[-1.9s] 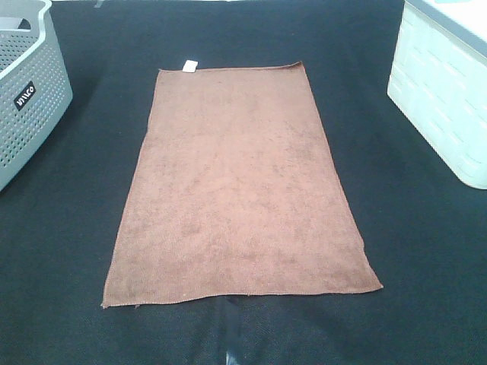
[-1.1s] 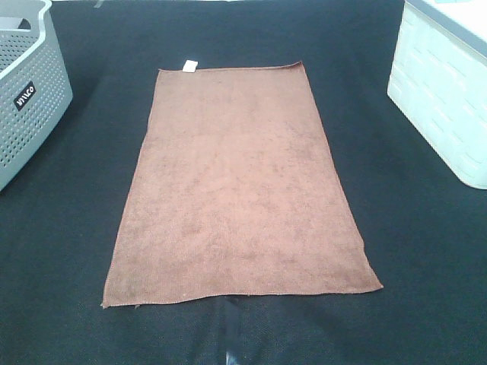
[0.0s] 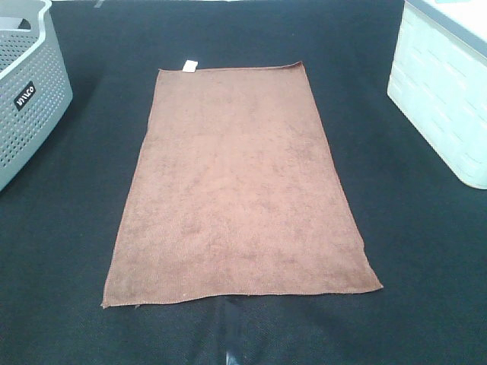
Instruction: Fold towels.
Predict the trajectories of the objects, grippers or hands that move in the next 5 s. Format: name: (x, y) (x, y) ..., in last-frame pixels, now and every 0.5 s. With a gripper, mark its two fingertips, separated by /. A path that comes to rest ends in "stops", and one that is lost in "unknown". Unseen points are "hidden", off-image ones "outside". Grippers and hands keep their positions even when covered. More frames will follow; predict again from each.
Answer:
left gripper: outside outside outside outside outside outside (83, 237)/(43, 264) (120, 253)/(81, 274) (139, 250)/(108, 267) (157, 253)/(138, 262) (151, 255)/(146, 259)
right gripper: outside outside outside outside outside outside (399, 262)/(454, 277) (364, 243)/(411, 255) (347, 244)/(382, 255) (341, 249)/(357, 254) (348, 247)/(353, 252)

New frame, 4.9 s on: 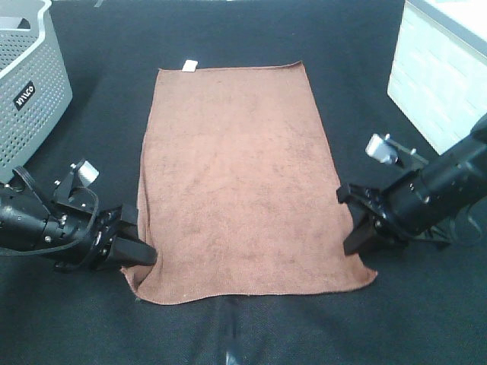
brown towel: (240, 186) (243, 191) (243, 204) (243, 194) (240, 153) (239, 130) (238, 122) (239, 124) stops
left gripper: (156, 256)/(151, 260) (139, 251)/(135, 256) (127, 272)/(123, 278) (122, 244)/(118, 250) (136, 134)/(132, 140) (150, 72)/(146, 77) (157, 60)/(152, 66) (167, 75)/(161, 81) (197, 93)/(170, 97) (198, 97)/(153, 108) (162, 99)/(118, 122)
right gripper: (345, 248)/(350, 252) (355, 244)/(360, 250) (365, 256)/(370, 262) (363, 223)/(367, 229) (336, 115)/(340, 121) (316, 66)/(321, 71) (309, 62)/(313, 67) (305, 71)/(316, 76) (300, 81)/(330, 87) (305, 96)/(340, 104) (316, 117)/(353, 128)

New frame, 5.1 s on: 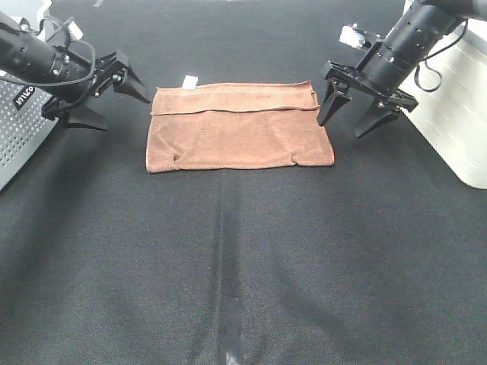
brown towel: (239, 127) (239, 127) (239, 127) (239, 127) (240, 127) (234, 135) (232, 153) (231, 141) (229, 129) stops
left gripper: (149, 101)/(107, 128) (171, 120)/(129, 144) (180, 129)/(140, 153) (188, 134)/(149, 156) (181, 153)/(168, 159) (154, 161)/(148, 162) (142, 178)/(137, 180) (141, 140)/(135, 143) (145, 112)/(140, 114) (156, 110)/(129, 121) (167, 115)/(126, 133)
right gripper: (320, 124)/(358, 135) (317, 133)/(353, 145) (314, 133)/(348, 144) (309, 141)/(342, 153) (311, 148)/(322, 151) (319, 159)/(324, 159) (327, 182)/(332, 181) (322, 147)/(327, 147) (312, 118)/(317, 119) (301, 116)/(322, 122) (296, 113)/(332, 124)

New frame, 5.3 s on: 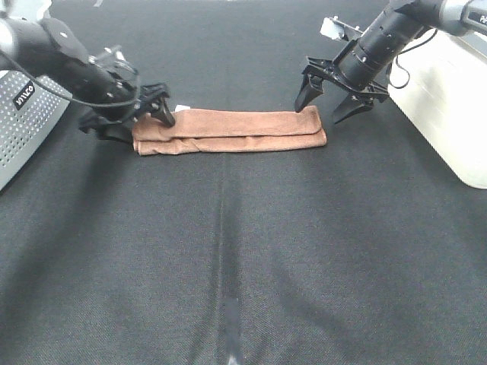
brown towel: (229, 131) (225, 129) (221, 126) (221, 118) (228, 121) (236, 126) stops
left gripper: (173, 123)/(136, 141) (158, 116)/(138, 126) (153, 106)/(147, 109) (206, 75)/(200, 80) (237, 52)/(212, 69) (262, 31)/(214, 63) (233, 22)/(184, 55) (199, 15)/(152, 47) (173, 14)/(126, 43) (170, 27)/(120, 50) outside
right gripper: (297, 110)/(334, 122) (297, 112)/(334, 123) (297, 111)/(335, 123) (299, 94)/(337, 106) (286, 76)/(321, 93) (270, 59)/(300, 81) (260, 75)/(291, 97) (251, 94)/(282, 115) (253, 105)/(285, 123) (284, 79)/(323, 92) (328, 26)/(377, 35)

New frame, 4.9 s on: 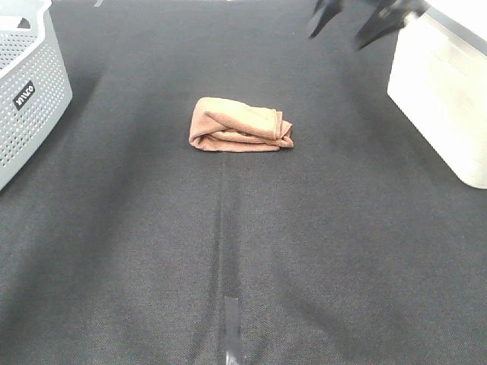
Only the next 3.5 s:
right gripper: (310, 36)/(358, 46) (397, 50)/(443, 50) outside outside outside outside outside outside

